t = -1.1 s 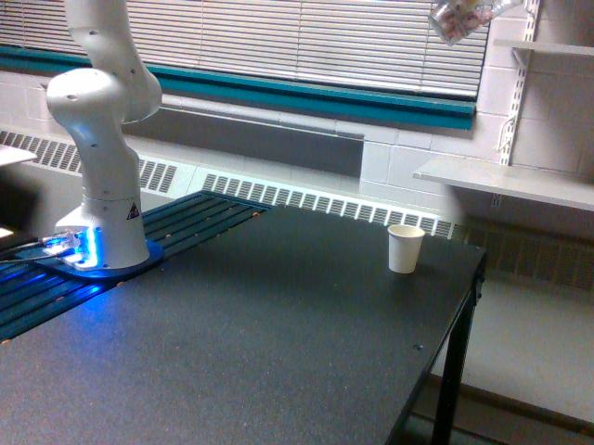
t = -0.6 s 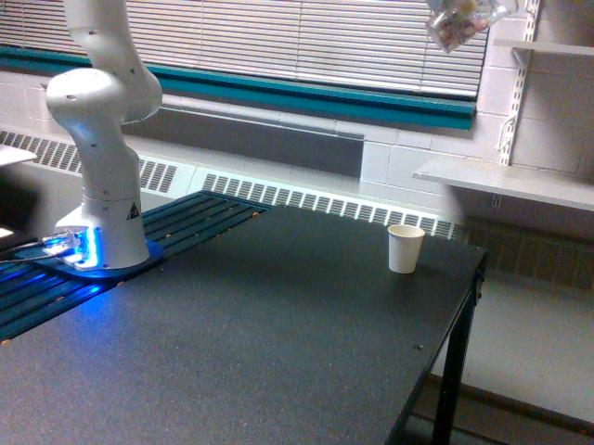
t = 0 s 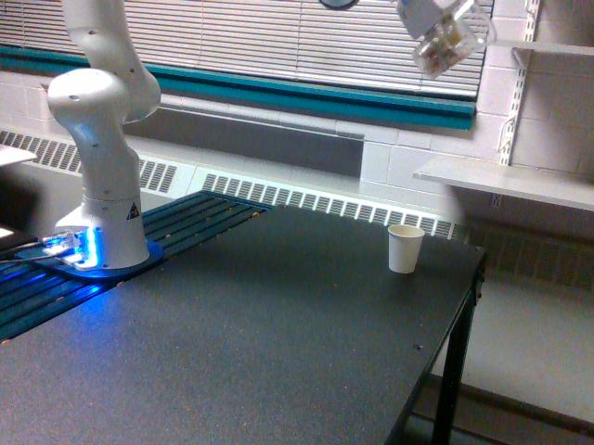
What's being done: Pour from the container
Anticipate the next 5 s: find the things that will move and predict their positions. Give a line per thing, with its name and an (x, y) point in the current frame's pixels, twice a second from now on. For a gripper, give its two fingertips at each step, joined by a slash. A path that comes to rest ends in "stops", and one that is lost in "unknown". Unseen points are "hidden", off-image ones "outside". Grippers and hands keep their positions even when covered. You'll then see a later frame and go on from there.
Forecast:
clear plastic cup: (453, 40) (439, 77) (426, 118) (410, 140) (399, 154) (393, 166) (391, 181) (388, 190) (385, 198) (381, 205) (384, 207)
small colorful candies: (442, 57) (427, 92) (412, 131) (396, 152) (385, 166) (379, 178) (377, 192) (376, 200) (374, 207) (372, 214) (378, 217)
gripper: (454, 48)/(452, 49) (439, 85)/(437, 86) (423, 125)/(421, 125) (408, 145)/(406, 145) (396, 159)/(394, 159) (389, 174)/(386, 174) (388, 188)/(385, 187) (381, 195)/(378, 195) (376, 203)/(373, 202) (379, 208)/(376, 207) (379, 212)/(376, 211)

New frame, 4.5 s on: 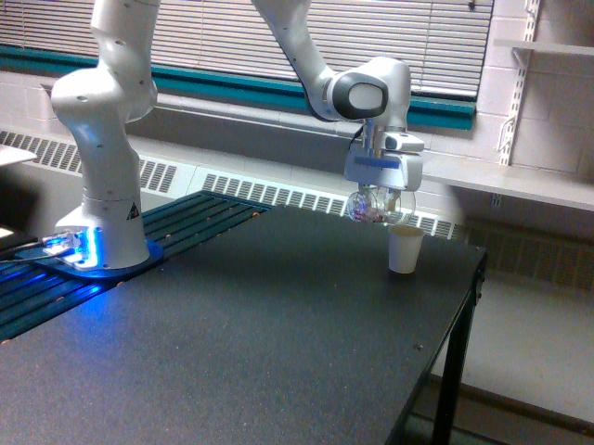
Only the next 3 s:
small colorful candies: (372, 214) (378, 217) (385, 219) (394, 224) (403, 236) hidden hidden

